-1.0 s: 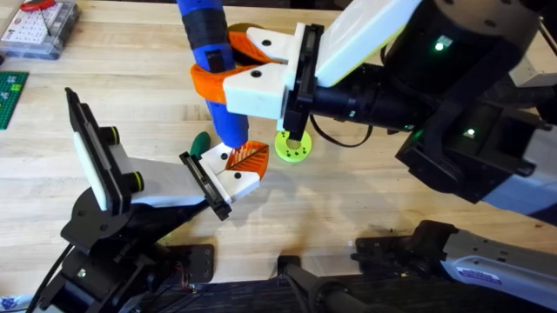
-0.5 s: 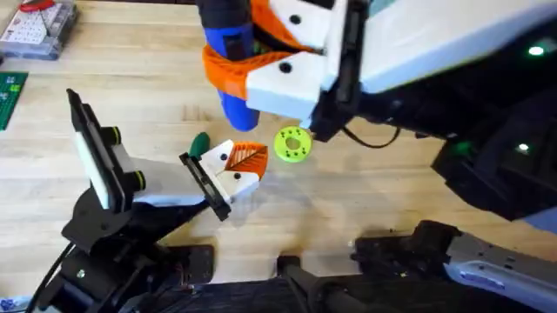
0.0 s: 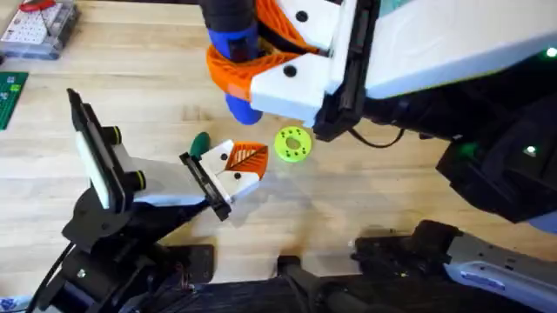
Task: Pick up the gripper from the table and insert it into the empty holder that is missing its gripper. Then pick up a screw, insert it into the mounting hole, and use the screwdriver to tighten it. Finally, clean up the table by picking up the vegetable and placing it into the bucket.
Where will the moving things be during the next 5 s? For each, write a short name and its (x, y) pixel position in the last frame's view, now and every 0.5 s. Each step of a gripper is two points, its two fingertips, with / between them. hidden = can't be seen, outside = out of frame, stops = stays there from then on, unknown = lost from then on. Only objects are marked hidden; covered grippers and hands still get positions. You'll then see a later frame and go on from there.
blue electric screwdriver: (234, 39) (208, 49) (198, 62) (196, 63) (199, 62) (203, 61) (202, 61) (201, 62) stops
robot's right gripper: (211, 34)/(213, 26) (177, 44)/(179, 38) (182, 70)/(184, 64) (177, 69)/(179, 63) (184, 63)/(185, 58) (184, 63)/(186, 58) (184, 63)/(185, 58) (183, 62)/(185, 57) (180, 65)/(182, 60) stops

